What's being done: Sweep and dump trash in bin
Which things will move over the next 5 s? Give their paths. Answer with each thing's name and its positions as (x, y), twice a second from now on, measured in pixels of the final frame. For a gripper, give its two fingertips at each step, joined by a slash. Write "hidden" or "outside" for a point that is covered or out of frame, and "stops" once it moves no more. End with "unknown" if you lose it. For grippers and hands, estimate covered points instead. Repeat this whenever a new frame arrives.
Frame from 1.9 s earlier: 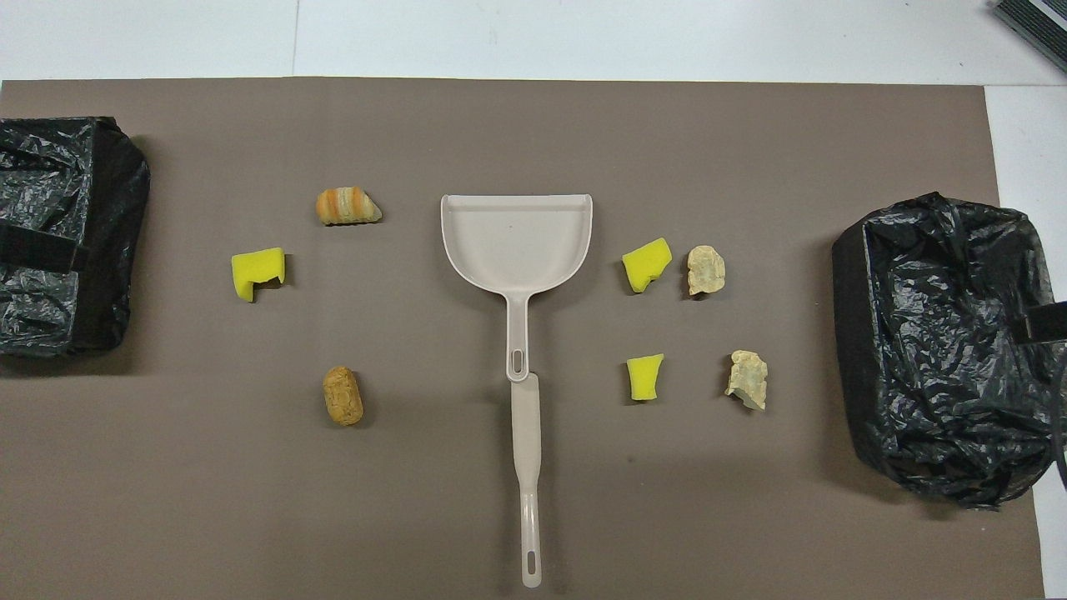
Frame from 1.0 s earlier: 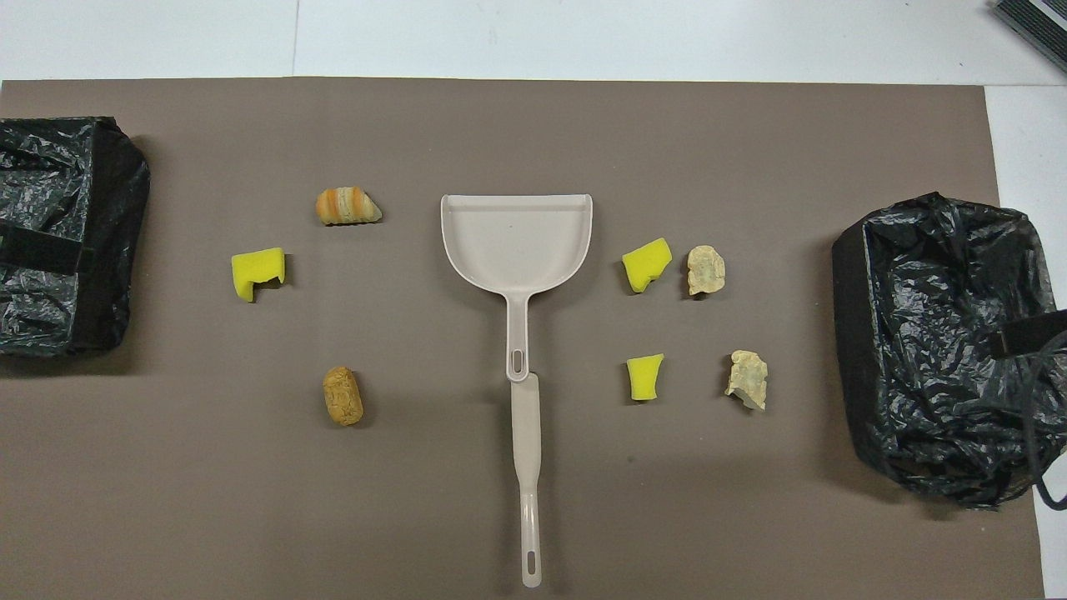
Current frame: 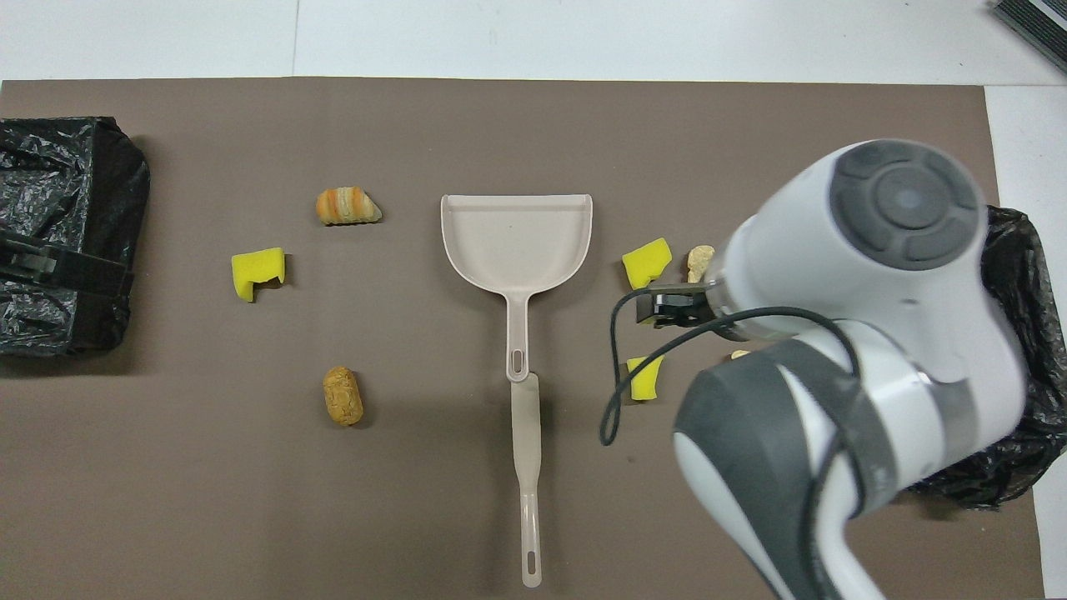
beige dustpan: (517, 267) (517, 267) (517, 267) (517, 267) (517, 267) (531, 258) (550, 249) (568, 254) (588, 273) (584, 302) (557, 318)
beige hand brush: (527, 477) (527, 477) (527, 477) (527, 477) (527, 477) hidden (525, 477) (523, 481) (505, 487) (416, 370) (317, 287)
robot's left gripper: (119, 280)/(23, 259) (138, 302)/(44, 281) (263, 378)/(177, 356) (392, 476)/(314, 455) (480, 538)/(407, 521) (549, 523)/(484, 517) (536, 518)/(501, 515) (528, 529)/(510, 526) (506, 533)/(488, 530) (419, 421)/(400, 418) (294, 336)/(278, 327)
robot's right gripper: (745, 319)/(663, 317) (607, 332)/(537, 319) (545, 352)/(482, 344) (555, 336)/(492, 334) (545, 334)/(506, 334) (544, 326)/(523, 326) (617, 319)/(595, 330) (673, 284)/(663, 305) (684, 260)/(683, 283) (675, 264)/(679, 287) (639, 304)/(638, 327)

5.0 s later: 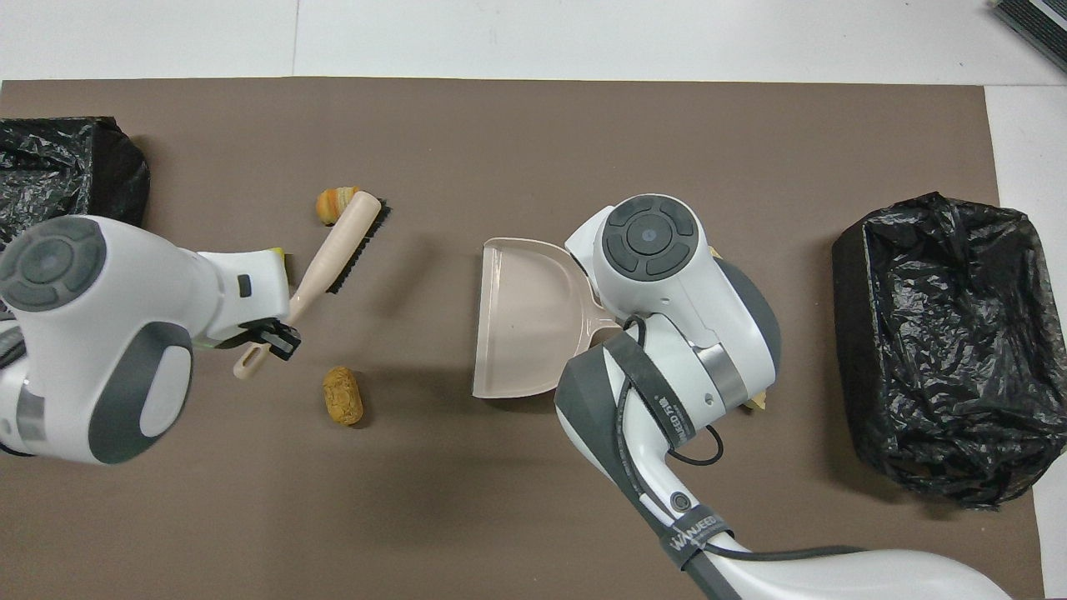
beige dustpan: (555, 318) (543, 329) (534, 338) stops
beige hand brush: (312, 283) (278, 215) (262, 175) (271, 203) (272, 267) (213, 261) (177, 289) (193, 332) (258, 366) (231, 411) (288, 451)
striped croissant piece: (348, 205) (348, 205) (348, 205) (351, 227) (354, 294) (355, 310) (355, 310) (359, 311) (386, 318) stops
L-shaped yellow sponge piece: (257, 272) (257, 272) (257, 272) (257, 272) (252, 286) (249, 290) (248, 290) (274, 297) (331, 309) (340, 310) (340, 310)
robot's left gripper: (288, 332)/(273, 322) (205, 232)/(194, 218) (215, 182)/(209, 166) (221, 213)/(219, 197) (216, 292)/(216, 275) (161, 279)/(155, 262) (99, 307)/(87, 294) (168, 382)/(152, 374) (250, 407)/(233, 401) (227, 456)/(205, 457) (307, 500)/(287, 508)
robot's right gripper: (638, 306)/(637, 328) (622, 323)/(620, 345) (616, 329)/(614, 351) stops

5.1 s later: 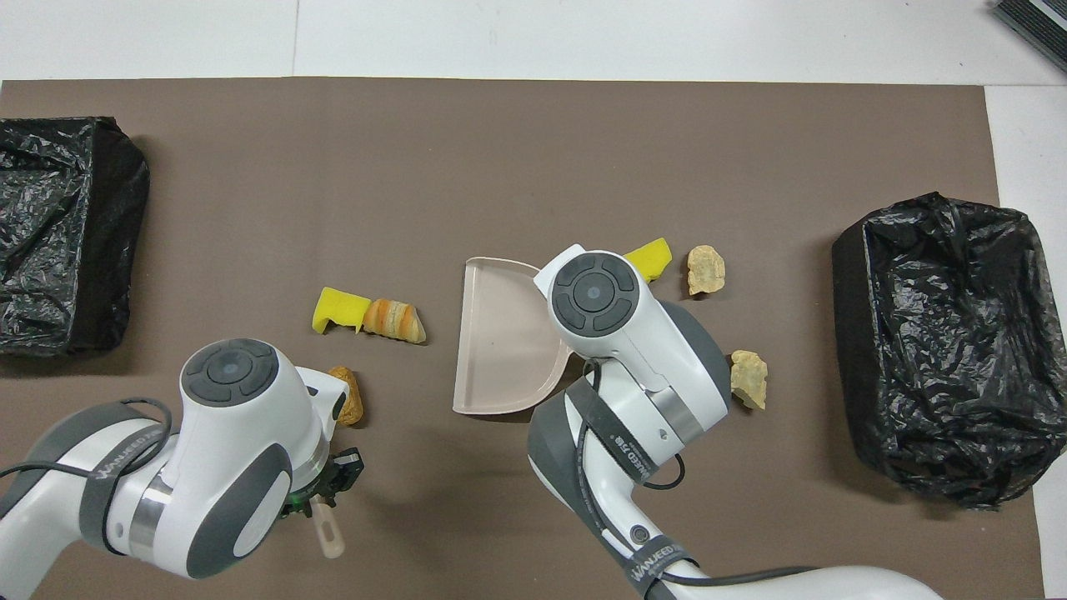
beige hand brush: (303, 458) (343, 417) (334, 411) (302, 397) (375, 405) (449, 417) (430, 381) (381, 330) (421, 340) (425, 359) (428, 377)
striped croissant piece: (394, 320) (394, 320) (397, 318) (403, 316) (432, 308) (458, 291) (464, 288) (465, 290) (477, 287) (497, 295) (517, 303)
L-shaped yellow sponge piece: (340, 310) (342, 308) (345, 301) (349, 297) (396, 284) (423, 299) (429, 305) (430, 305) (468, 323) (489, 331) (509, 340)
brown oval nugget: (343, 395) (366, 380) (373, 371) (380, 372) (417, 383) (496, 384) (522, 382) stops
robot's left gripper: (325, 497)/(306, 506) (376, 436)/(361, 446) (357, 452)/(339, 459) (296, 431)/(277, 434) (371, 437)/(352, 437) (466, 465)/(447, 466) (450, 437)/(431, 439) (361, 363)/(343, 363) (422, 382)/(405, 379) (467, 437)/(449, 435) (444, 424)/(425, 426)

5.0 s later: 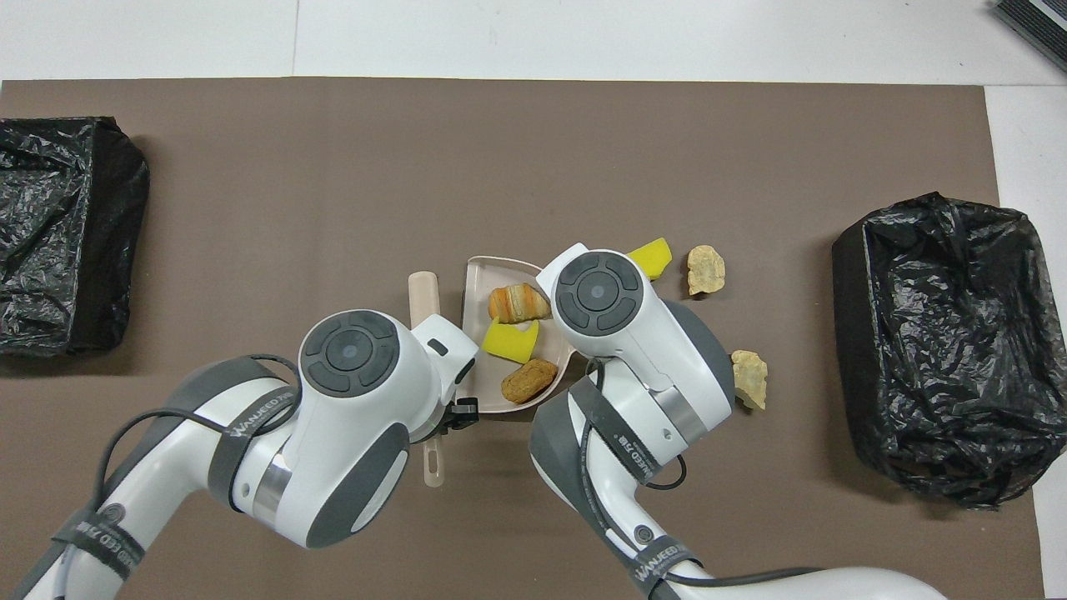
beige dustpan: (530, 335) (581, 312) (709, 292) (894, 290) (1021, 313) (1028, 332) (1013, 334) (1014, 337) (1030, 338) (1035, 340) (942, 330)
beige hand brush: (429, 378) (417, 397) (436, 446) (476, 492) (505, 512) (523, 536) (515, 529) (510, 523) stops
striped croissant piece: (518, 303) (568, 278) (695, 257) (869, 251) (1004, 268) (1012, 287) (979, 291) (951, 296) (917, 298) (888, 277) hidden
L-shaped yellow sponge piece: (510, 340) (559, 317) (684, 299) (861, 298) (999, 318) (1005, 330) (929, 340) (900, 342) (904, 338) (909, 345) hidden
brown oval nugget: (528, 380) (576, 360) (703, 347) (885, 350) (1027, 369) (1029, 381) (940, 400) (907, 413) stops
robot's left gripper: (441, 423)/(423, 425) (429, 434)/(409, 437) (452, 497)/(433, 500) (491, 543)/(473, 546) (518, 568)/(499, 569) (534, 591)/(515, 592) (529, 586)/(511, 587) (538, 560)/(492, 567) (498, 453)/(429, 458) (331, 328)/(256, 327) (173, 292)/(84, 284)
robot's right gripper: (616, 328)/(614, 350) (663, 311)/(660, 333) (827, 288)/(823, 312) (1025, 292)/(1025, 318) outside outside outside outside outside outside outside

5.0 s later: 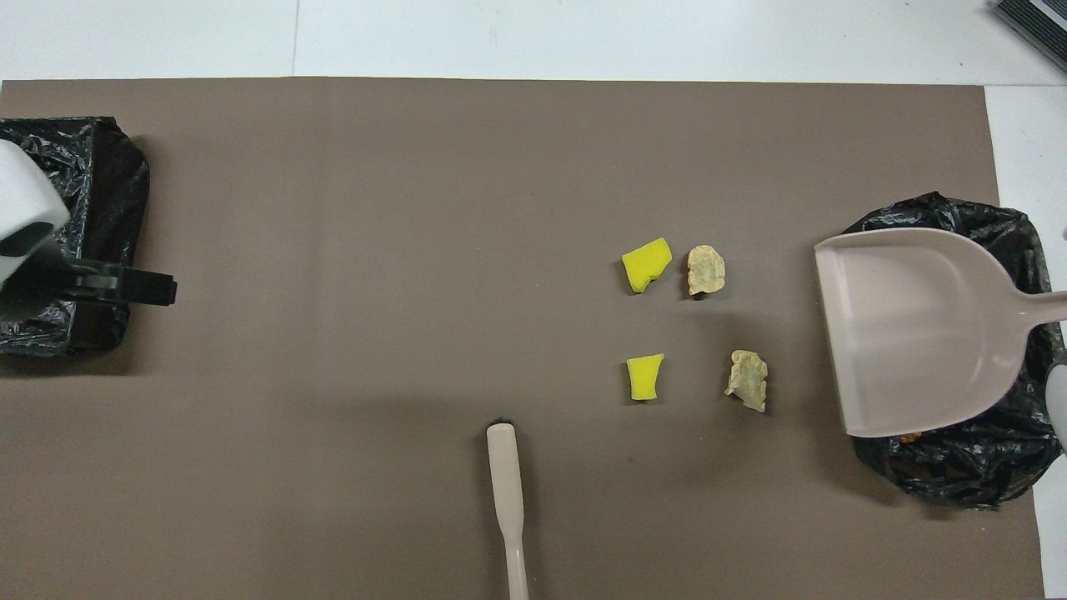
beige dustpan: (937, 330) (748, 298) (603, 277) (518, 263) (498, 280) (480, 296) (504, 282) (482, 280) stops
robot's left gripper: (165, 290)/(75, 281) (111, 258)/(16, 253) (111, 258)/(17, 251) (99, 262)/(4, 256) stops
robot's right gripper: outside (847, 259)/(851, 286) (703, 270)/(698, 295) (605, 320)/(589, 338) (518, 374)/(495, 379) (500, 369)/(477, 371) (523, 352)/(501, 353) (502, 352)/(480, 354) (506, 342)/(474, 344) (565, 301)/(498, 307) (671, 299)/(595, 309)

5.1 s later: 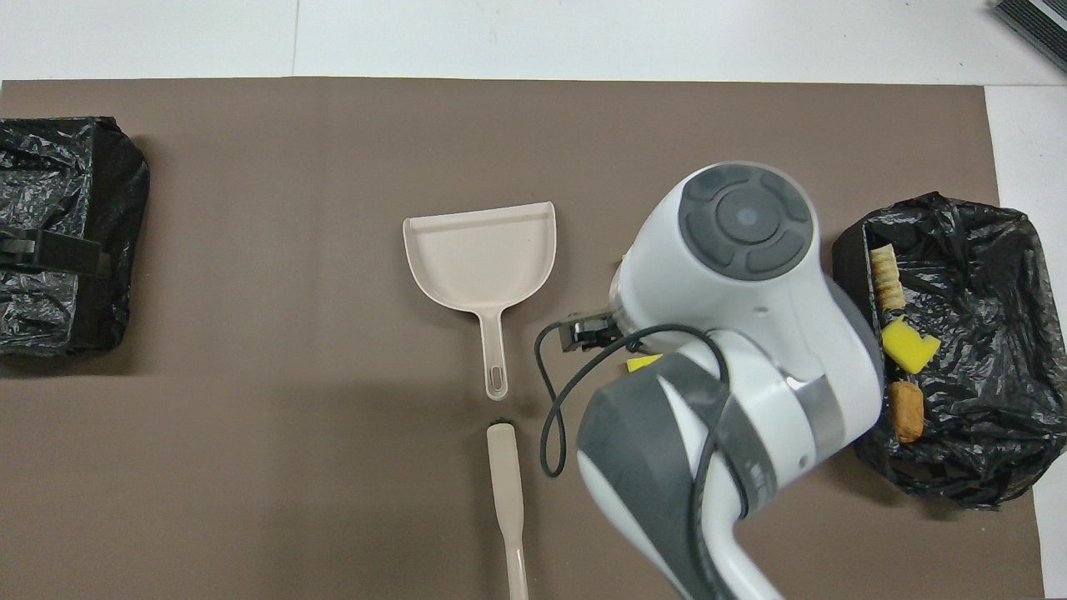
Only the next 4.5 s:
beige dustpan: (483, 277) (483, 277) (483, 277) (483, 277) (483, 277) (483, 277) (487, 276) (486, 269) (463, 268) (449, 281)
beige hand brush: (509, 522) (509, 522) (509, 522) (509, 522) (509, 522) (509, 522) (516, 524) (584, 511) (685, 452) (773, 401)
robot's left gripper: (96, 263)/(1, 257) (105, 264)/(10, 257) (214, 258)/(129, 245) (410, 281)/(339, 269) (491, 308)/(428, 298) (514, 342)/(454, 331) (512, 348)/(469, 340) (473, 326)/(468, 325) (413, 315)/(409, 312) (380, 317)/(377, 312)
robot's right gripper: (663, 327)/(587, 339) (591, 489)/(514, 505) (553, 579)/(486, 595) (550, 582)/(487, 595) (545, 583)/(495, 594) (531, 588)/(510, 593) (531, 591)/(512, 595) outside (705, 517)/(683, 519) (804, 465)/(782, 467)

